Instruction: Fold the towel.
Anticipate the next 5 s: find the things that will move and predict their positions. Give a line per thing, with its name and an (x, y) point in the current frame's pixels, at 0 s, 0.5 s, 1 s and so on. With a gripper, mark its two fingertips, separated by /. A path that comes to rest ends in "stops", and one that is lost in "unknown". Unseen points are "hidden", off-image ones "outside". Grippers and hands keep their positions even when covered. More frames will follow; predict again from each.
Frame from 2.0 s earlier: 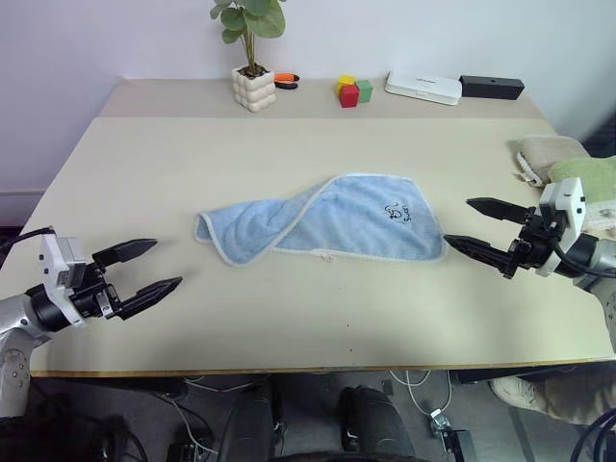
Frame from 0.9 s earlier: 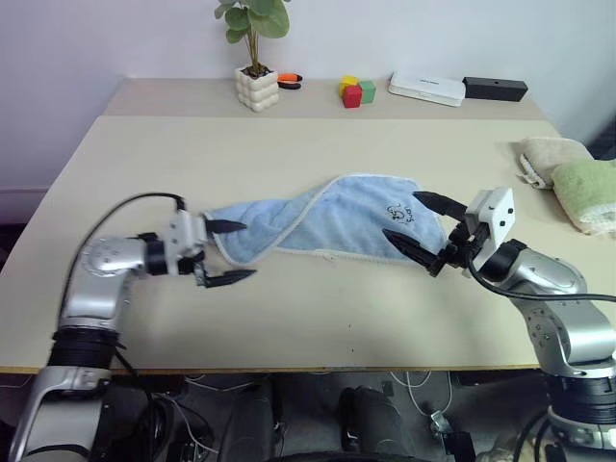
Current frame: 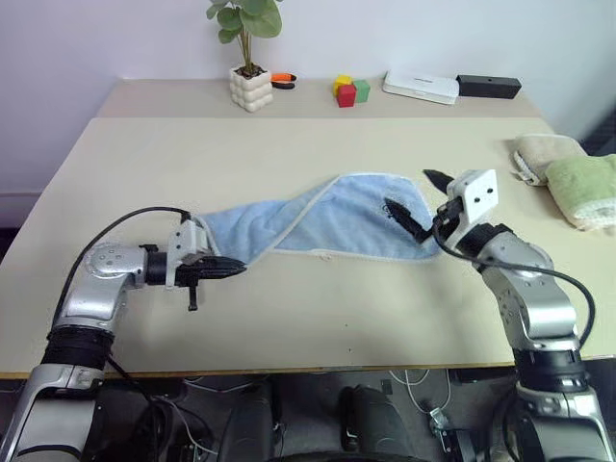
light blue towel: (329, 220) (324, 222) (322, 224) (321, 224) (318, 214) (281, 137) (290, 197) (303, 219) (312, 226) (313, 231) (314, 244)
left gripper: (245, 265)/(247, 269) (222, 263)/(225, 268) (219, 270)/(221, 274) (215, 266)/(217, 269) (200, 188)/(202, 191) (142, 95)/(145, 99) (172, 205)/(174, 208) (183, 251)/(185, 256) (188, 263)/(191, 267) (183, 267)/(186, 272) (172, 283)/(175, 288)
right gripper: (423, 170)/(384, 198) (398, 170)/(393, 172) (396, 172)/(391, 174) (400, 173)/(396, 176) (406, 152)/(402, 155) (407, 115)/(403, 119) (401, 202)/(396, 207) (418, 227)/(413, 236) (426, 231)/(417, 270) (426, 243)/(419, 279) (440, 268)/(439, 284)

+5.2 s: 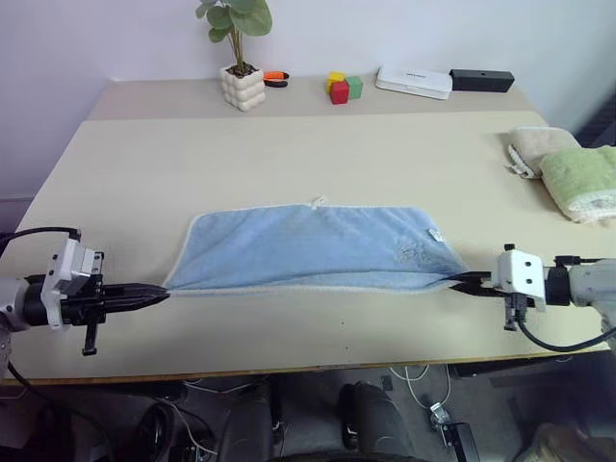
light blue towel: (314, 249) (315, 276) (318, 271) (318, 257) (319, 257) (320, 257) (321, 257) stops
left gripper: (167, 290)/(170, 295) (164, 315)/(167, 321) (169, 277)/(172, 281) (182, 218)/(185, 221) (185, 209)/(197, 225) (189, 201)/(210, 229) (212, 188)/(225, 202) (233, 198)/(236, 200) (220, 225)/(227, 227) (206, 215)/(222, 228) (213, 212)/(223, 244)
right gripper: (446, 278)/(448, 287) (459, 303)/(459, 311) (459, 284)/(457, 292) (442, 239)/(437, 245) (439, 230)/(431, 246) (436, 221)/(425, 247) (408, 202)/(398, 216) (389, 209)/(384, 211) (423, 229)/(412, 232) (460, 244)/(436, 243) (461, 276)/(453, 281)

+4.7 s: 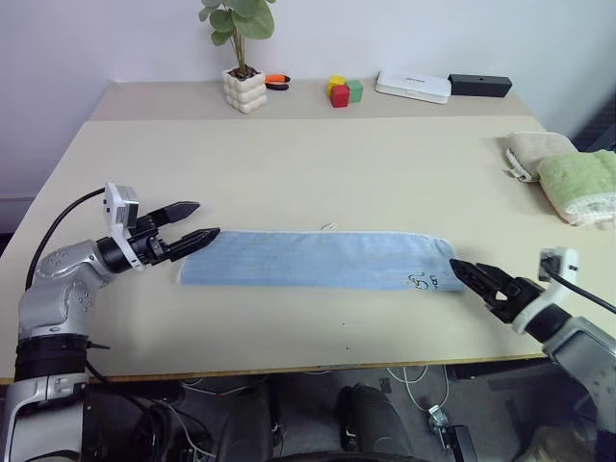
light blue towel: (321, 260) (327, 261) (324, 260) (322, 258) (327, 255) (308, 252) (297, 256) stops
left gripper: (200, 204)/(220, 229) (221, 217)/(225, 253) (221, 220)/(226, 260) (219, 219)/(226, 260) stops
right gripper: (475, 264)/(449, 259) (451, 284)/(455, 295) (447, 276)/(450, 288) (444, 269)/(446, 276) (447, 244)/(448, 250) (378, 245)/(369, 252) (340, 259)/(332, 266) (327, 256)/(318, 271) (328, 235)/(311, 267) (326, 234)/(319, 239) (323, 232)/(310, 247)

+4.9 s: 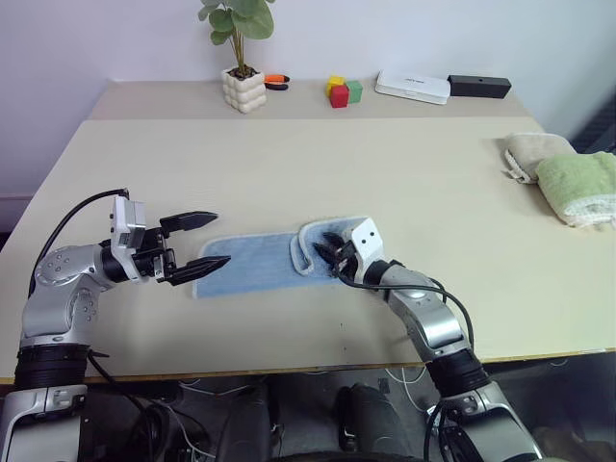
light blue towel: (293, 257) (293, 257) (294, 257) (298, 256) (302, 255) (309, 254) (326, 250) (342, 248) (351, 249) stops
left gripper: (218, 216)/(231, 257) (212, 221)/(226, 259) (194, 269)/(196, 274) (208, 276)/(207, 285) (214, 273)/(212, 283) (219, 255)/(217, 262) (271, 233)/(272, 237) (353, 242)/(359, 246) (391, 253)/(403, 264) (389, 226)/(405, 249) (365, 194)/(381, 212)
right gripper: (322, 233)/(312, 244) (324, 228)/(301, 261) (354, 221)/(344, 270) (351, 214)/(338, 262) (351, 207)/(336, 255) (360, 205)/(343, 250) (397, 202)/(377, 245) (439, 196)/(412, 236) (459, 191)/(427, 230) (456, 174)/(420, 211) (436, 172)/(403, 198)

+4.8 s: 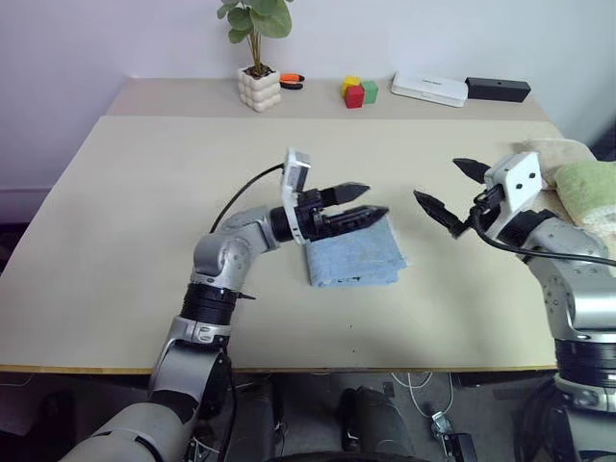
light blue towel: (353, 249) (353, 251) (353, 252) (351, 252) (347, 251) (343, 249) (341, 249) (372, 225) (452, 202) (500, 225) (500, 227)
left gripper: (371, 188)/(389, 209) (357, 205)/(370, 217) (344, 222)/(350, 225) (321, 217)/(327, 225) (289, 204)/(298, 224) (258, 191)/(269, 223) (244, 182)/(259, 218) (247, 176)/(264, 208) (265, 169)/(280, 200) (282, 187)/(292, 221) (280, 213)/(287, 251)
right gripper: (452, 160)/(413, 191) (412, 190)/(388, 209) (371, 220)/(364, 226) (368, 227)/(367, 232) (371, 230)/(374, 237) (373, 232)/(381, 242) (363, 245)/(371, 254) (386, 226)/(391, 234) (462, 204)/(463, 212) (510, 232)/(506, 239) (509, 237)/(503, 244)

